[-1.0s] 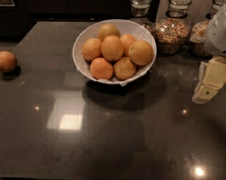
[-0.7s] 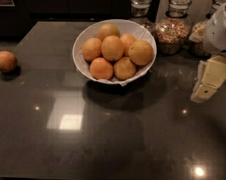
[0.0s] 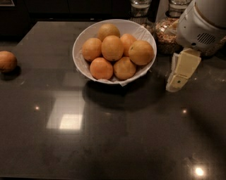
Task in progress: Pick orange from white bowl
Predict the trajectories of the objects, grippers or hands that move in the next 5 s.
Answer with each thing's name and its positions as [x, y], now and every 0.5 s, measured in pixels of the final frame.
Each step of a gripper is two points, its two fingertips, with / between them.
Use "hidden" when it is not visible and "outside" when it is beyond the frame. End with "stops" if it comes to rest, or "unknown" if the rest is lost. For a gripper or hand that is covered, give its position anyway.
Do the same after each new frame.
robot gripper: [171, 90]/[165, 32] [162, 88]/[157, 32] [150, 85]/[149, 32] [132, 80]/[138, 31] [123, 78]/[132, 31] [117, 75]/[128, 28] [107, 67]/[120, 22] [108, 67]/[121, 22] [109, 67]/[123, 22] [110, 65]/[124, 23] [111, 64]/[124, 23]

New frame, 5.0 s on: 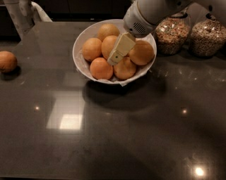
robot gripper: [111, 64]/[124, 23] [111, 63]/[125, 25] [110, 61]/[123, 27] [108, 61]/[121, 27] [106, 61]/[118, 29] [106, 62]/[118, 30] [106, 64]/[117, 31] [107, 61]/[116, 34] [108, 60]/[116, 36] [109, 60]/[117, 35] [112, 59]/[119, 32]

